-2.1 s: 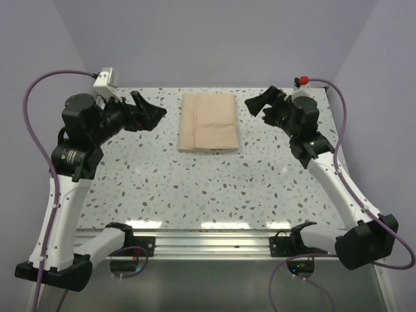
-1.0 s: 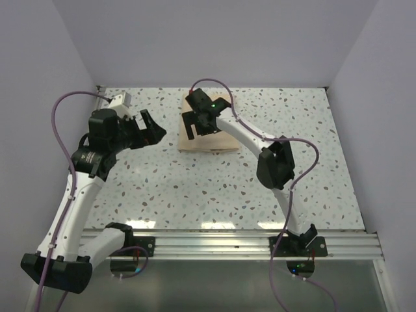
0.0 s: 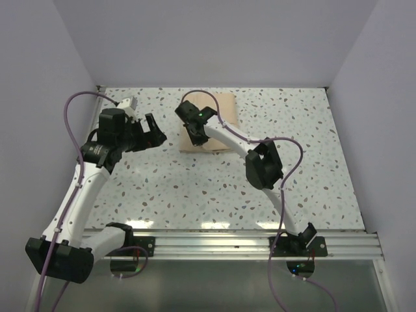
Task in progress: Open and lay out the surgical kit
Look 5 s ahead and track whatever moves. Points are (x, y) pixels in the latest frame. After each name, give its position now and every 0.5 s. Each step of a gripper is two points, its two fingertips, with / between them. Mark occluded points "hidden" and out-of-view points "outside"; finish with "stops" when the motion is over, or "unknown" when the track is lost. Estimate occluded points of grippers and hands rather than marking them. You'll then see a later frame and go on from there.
beige cloth wrap: (209, 123) (211, 123) (226, 125) (232, 129) (228, 129) (213, 129) stops
robot's left gripper: (144, 142)/(165, 137) (167, 119)/(188, 118) (207, 133)/(227, 137) (198, 143)/(206, 146) (187, 122)/(187, 122) (129, 148)/(151, 144) (132, 152)/(155, 147) (134, 153)/(156, 148) (136, 153)/(158, 149) (138, 149)/(160, 145) (136, 142)/(158, 137)
robot's right gripper: (201, 143)/(201, 143) (224, 119)/(224, 119) (273, 136)/(278, 136) (268, 132)/(290, 134) (267, 114)/(288, 118) (265, 114)/(283, 121) (273, 109)/(283, 114) (275, 112)/(278, 113) (275, 112)/(275, 112) (264, 100)/(264, 100) (236, 114)/(236, 114)

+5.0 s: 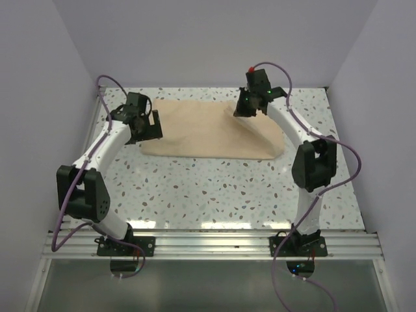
beige cloth wrap: (212, 129) (212, 131) (219, 144) (223, 153) stops
robot's left gripper: (136, 142)/(158, 137) (120, 106)/(144, 98) (120, 110)/(144, 102) (161, 124)/(184, 122) (182, 129)/(203, 129) (185, 144)/(205, 149) (191, 152)/(192, 152) (183, 147)/(203, 152) (184, 146)/(204, 151) (179, 141)/(197, 145) (186, 143)/(186, 143)
robot's right gripper: (236, 114)/(236, 114) (268, 155)/(268, 155) (281, 199)/(281, 199) (279, 211)/(280, 211) (268, 203)/(287, 206) (265, 197)/(283, 199) (263, 194)/(281, 195) (261, 191)/(278, 192) (261, 189)/(278, 190) stops

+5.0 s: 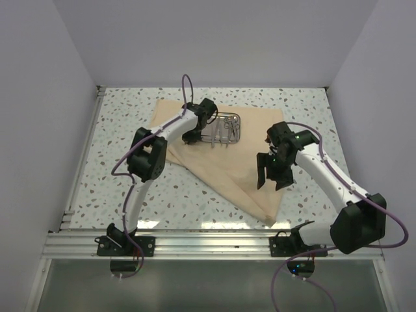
beige cloth wrap: (223, 152) (222, 153) (215, 164) (206, 170) (205, 170) (205, 170) (207, 169) (214, 165) stops
robot's left gripper: (186, 143)/(186, 143) (176, 142)/(176, 142) (148, 187)/(148, 187) (137, 204)/(161, 194) (133, 152)/(157, 145) (122, 138)/(143, 132) (136, 133)/(154, 127) (139, 122)/(156, 117) (147, 122)/(152, 121) (143, 121)/(160, 115) (130, 109)/(150, 102)
robot's right gripper: (258, 187)/(275, 189) (254, 177)/(271, 179) (250, 170)/(266, 172) (252, 166)/(269, 167) (275, 136)/(290, 143) (274, 128)/(288, 133) (278, 127)/(278, 127) (271, 113)/(271, 113) (275, 114)/(278, 116) (279, 97)/(293, 106) (214, 99)/(231, 101)

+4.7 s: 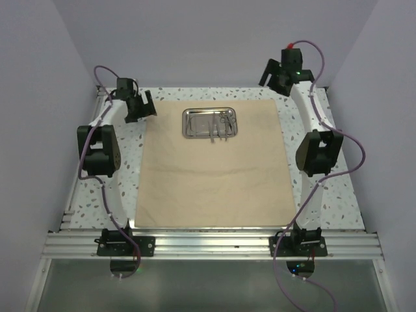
steel scalpel handle: (219, 128) (219, 128) (219, 128) (219, 128) (219, 128) (219, 128) (220, 127) (243, 146) (261, 194) stops
robot's left gripper: (138, 120)/(156, 114) (141, 126)/(158, 119) (134, 139)/(153, 132) (135, 145)/(154, 138) (135, 146)/(154, 139) (135, 148)/(155, 141) (136, 148)/(155, 141) (137, 145)/(157, 139) (153, 145)/(172, 142) (152, 141)/(172, 138) (147, 146)/(168, 144)
robot's right gripper: (260, 85)/(277, 92) (206, 105)/(223, 106) (219, 120)/(228, 121) (219, 134)/(226, 134) (216, 132)/(223, 132) (220, 133)/(220, 133) (220, 128)/(220, 128) (242, 136)/(242, 136) (260, 199)/(260, 199) (251, 193)/(268, 195) (221, 128)/(236, 130)

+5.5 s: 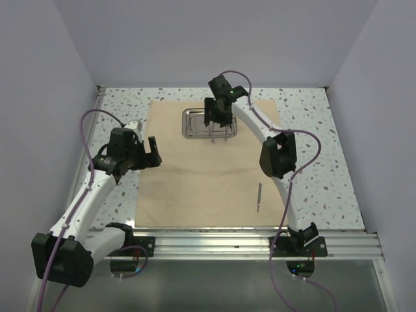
steel tweezers: (211, 132) (211, 132) (211, 132) (211, 131) (214, 133) (228, 143) (248, 179) (257, 194) stops
robot's right gripper: (206, 125)/(220, 126) (204, 133)/(216, 133) (206, 136)/(214, 136) (212, 136)/(212, 136) (214, 136)/(214, 136) (233, 150)/(233, 150) (256, 197)/(259, 197) (233, 153)/(254, 153) (204, 131)/(221, 131) (204, 131)/(216, 131) (211, 134)/(215, 134)

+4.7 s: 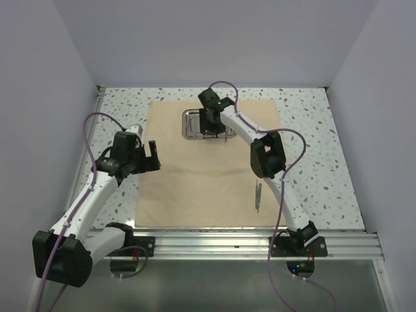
slim steel scalpel handle: hidden (213, 124) (214, 123) (219, 117) (257, 166) (264, 186) (253, 198) stops
robot's left gripper: (137, 168)/(159, 164) (137, 168)/(159, 165) (137, 168)/(159, 165) (137, 168)/(159, 165) (138, 165)/(160, 161) (151, 127)/(172, 125) (179, 116)/(199, 117) (190, 117)/(209, 119) (193, 123)/(212, 125) (197, 124)/(207, 125) (201, 125)/(202, 125)
robot's right gripper: (205, 134)/(216, 134) (213, 133)/(215, 133) (215, 133)/(215, 133) (220, 122)/(220, 122) (259, 175)/(259, 175) (263, 193)/(263, 193) (252, 198)/(272, 198) (254, 194)/(274, 194) (257, 196)/(277, 195) (257, 196)/(277, 194) (256, 194)/(275, 192)

